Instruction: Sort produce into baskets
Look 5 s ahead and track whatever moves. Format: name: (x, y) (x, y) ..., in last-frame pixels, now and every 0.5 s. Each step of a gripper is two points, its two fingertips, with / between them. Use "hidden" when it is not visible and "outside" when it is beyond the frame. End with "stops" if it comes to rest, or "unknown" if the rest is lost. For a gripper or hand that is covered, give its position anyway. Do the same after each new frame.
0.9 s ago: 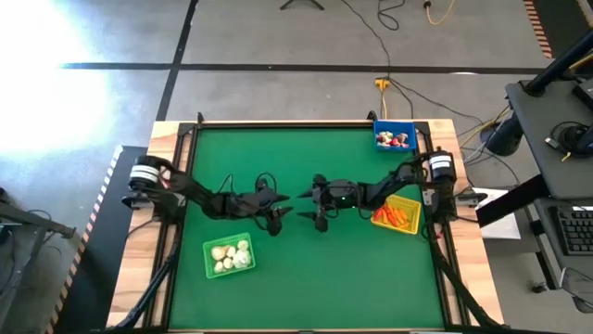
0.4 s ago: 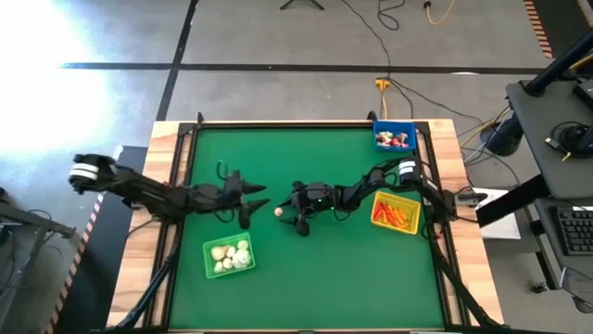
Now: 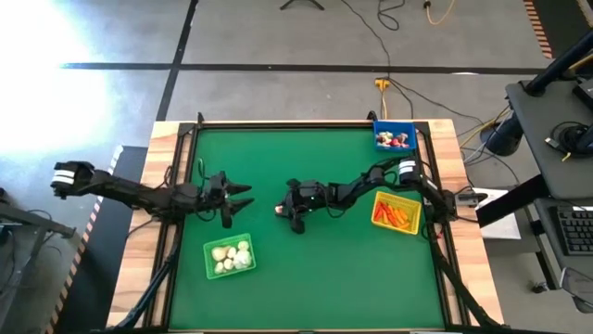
small pale pink mushroom: (279, 210) hidden hidden hidden (389, 135) stops
robot's left gripper: (252, 189)/(254, 199) (251, 201)/(250, 213) (250, 202)/(249, 213) (247, 202)/(245, 215) (241, 202)/(239, 215) stops
robot's right gripper: (277, 216)/(277, 209) (311, 186)/(311, 182) (385, 133)/(388, 132) (383, 129)/(388, 128) (375, 132)/(385, 128) (359, 185)/(360, 175) (375, 193)/(374, 187) (376, 194)/(376, 194) (375, 189)/(375, 189) stops

